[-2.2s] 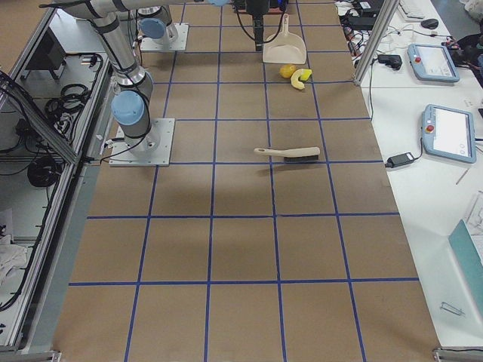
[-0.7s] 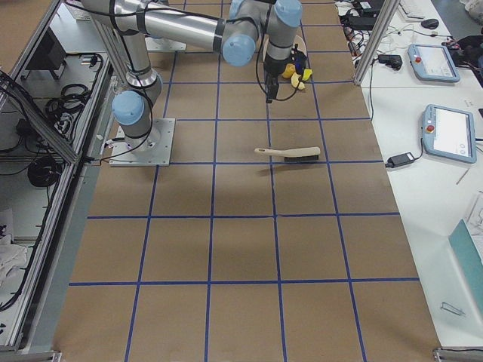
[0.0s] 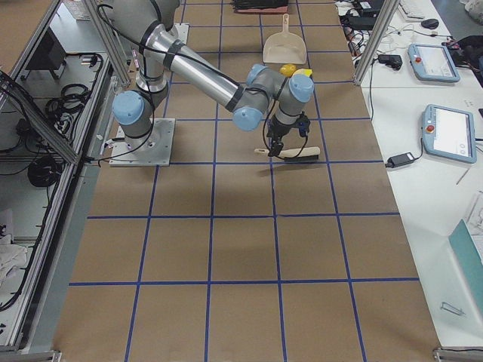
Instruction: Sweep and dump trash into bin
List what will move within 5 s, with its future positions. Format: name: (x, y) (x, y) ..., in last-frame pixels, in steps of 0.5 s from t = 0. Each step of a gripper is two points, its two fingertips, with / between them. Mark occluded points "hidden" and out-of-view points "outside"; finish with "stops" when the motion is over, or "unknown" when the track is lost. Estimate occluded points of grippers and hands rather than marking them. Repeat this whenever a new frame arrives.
beige hand brush with black bristles: (289, 154) (290, 154) (290, 153) (291, 153) (291, 136) (291, 117) (291, 99) (290, 92) (288, 87) (286, 83) (284, 80)
robot's left gripper: outside/(273, 5) (299, 17)/(284, 19) (300, 26)/(285, 25) (296, 29)/(281, 28) (293, 30)/(279, 28) (290, 33)/(276, 31) (289, 35)/(274, 33) (288, 36)/(275, 34) (284, 38)/(279, 37) stops
robot's right gripper: (268, 138)/(269, 156) (258, 147)/(261, 164) (258, 152)/(259, 162) (260, 153)/(261, 158) (262, 133)/(263, 138) (262, 109)/(263, 112) (263, 96)/(263, 99) (262, 88)/(262, 91) (261, 84)/(261, 86) (260, 81)/(260, 84) (258, 78)/(258, 80)

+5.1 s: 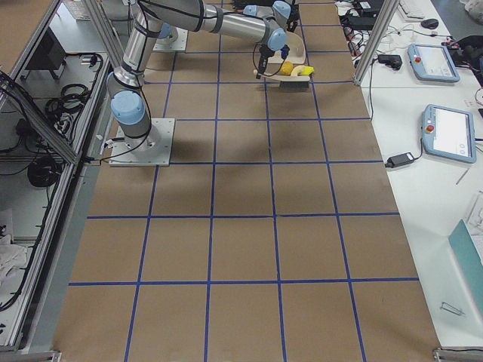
beige hand brush with black bristles: (284, 79) (282, 75) (280, 71) (278, 68) (277, 64) (276, 60) (278, 55) (279, 52) (279, 49) (278, 47) (276, 45)
round orange-yellow toy food: (287, 69) (285, 66) (284, 63) (283, 60) (282, 56) (281, 53) (282, 50) (282, 47) stops
curved pale yellow peel: (297, 72) (297, 68) (297, 65) (297, 61) (297, 58) (297, 56) stops
robot's right gripper: (258, 76)/(258, 79) (256, 71)/(256, 74) (254, 67)/(253, 70) (252, 63)/(251, 66) (250, 60)/(250, 63) (250, 56)/(249, 59) (250, 50)/(249, 53) (251, 46)/(250, 49) (252, 40)/(251, 44) (251, 36)/(250, 40) (248, 36)/(247, 39)

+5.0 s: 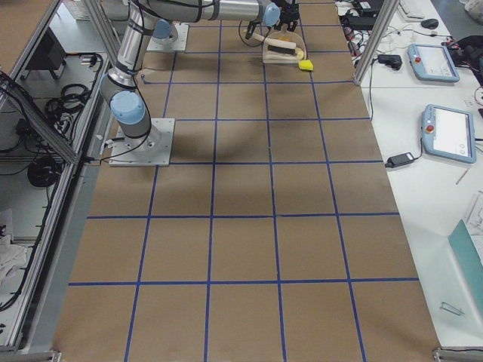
beige hand brush with black bristles: (276, 44) (287, 50) (298, 55) (310, 60) (314, 65) (313, 67) (311, 69) (308, 69) (301, 66) (295, 63) (290, 61)
yellow sponge piece: (306, 66) (306, 66) (306, 66) (306, 66) (306, 66) (306, 65) (306, 65) (304, 63) (301, 61) (298, 58) (296, 56)
robot's right gripper: (248, 36)/(247, 39) (255, 44)/(255, 47) (267, 54)/(268, 58) (281, 64)/(282, 67) (289, 73)/(291, 76) (292, 79)/(295, 82) (291, 82)/(294, 84) (287, 80)/(290, 82) (278, 75)/(281, 78) (269, 70)/(271, 73) (265, 64)/(267, 68)

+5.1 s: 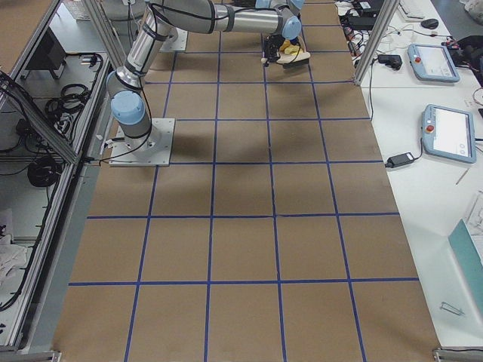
beige hand brush with black bristles: (288, 60) (286, 57) (284, 54) (285, 53) (289, 54) (294, 54) (295, 77) (297, 100) (297, 122) (295, 136) (294, 143)
beige dustpan: (285, 45) (285, 45) (285, 45) (285, 45) (285, 45) (285, 45) (286, 43) (288, 40) (290, 32) (291, 24) hidden
round orange-yellow toy food: (282, 44) (280, 44) (277, 43) (277, 43) (277, 43) (278, 43) (279, 41) (280, 39) (280, 32) (281, 25) hidden
curved pale yellow peel: (291, 50) (290, 48) (289, 46) (288, 45) (288, 45) (288, 45) (290, 42) (291, 38) (293, 30) (295, 23) hidden
yellow sponge piece: (295, 56) (294, 53) (293, 50) (292, 49) (292, 49) (292, 49) (294, 46) (295, 43) (299, 36) (302, 30) hidden
robot's left gripper: (282, 38)/(281, 38) (282, 38)/(281, 38) (282, 38)/(281, 38) (282, 38)/(281, 38) (282, 38)/(281, 38) (282, 38)/(281, 38) (283, 38)/(282, 38) (284, 35)/(283, 35) (285, 29)/(284, 29) (284, 10)/(283, 10) outside
robot's right gripper: (264, 63)/(266, 67) (261, 59)/(263, 63) (259, 55)/(260, 58) (257, 51)/(258, 55) (261, 50)/(261, 54) (267, 52)/(267, 55) (269, 64)/(269, 68) (266, 90)/(265, 94) (267, 116)/(266, 121) (264, 132)/(264, 137) (264, 141)/(264, 146)

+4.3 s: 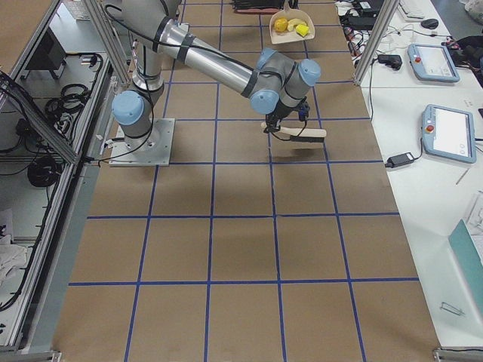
beige hand brush with black bristles: (296, 134) (294, 140) (293, 147) (292, 149) stops
robot's left gripper: (285, 18)/(284, 18) outside outside outside outside outside stops
robot's right gripper: (265, 127)/(265, 132) (264, 139)/(264, 144) (262, 143)/(262, 148) (263, 144)/(263, 149) (262, 145)/(262, 150) (261, 147)/(261, 152) (260, 147)/(260, 152) (261, 146)/(261, 154) (262, 145)/(262, 155) (269, 138)/(270, 152) (274, 117)/(275, 133)

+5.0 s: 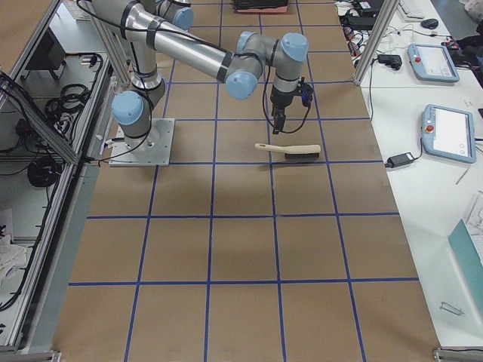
beige dustpan: hidden hidden hidden hidden hidden hidden (281, 19) (283, 26) (286, 33) (287, 39) (287, 41)
robot's left gripper: outside outside outside outside outside outside (281, 9)/(279, 9) (281, 22)/(280, 21) (285, 27)/(284, 27) (285, 30)/(284, 30) (286, 33)/(284, 33)
robot's right gripper: (274, 117)/(275, 134) (276, 85)/(276, 102) (272, 54)/(270, 69) (271, 40)/(269, 55) stops

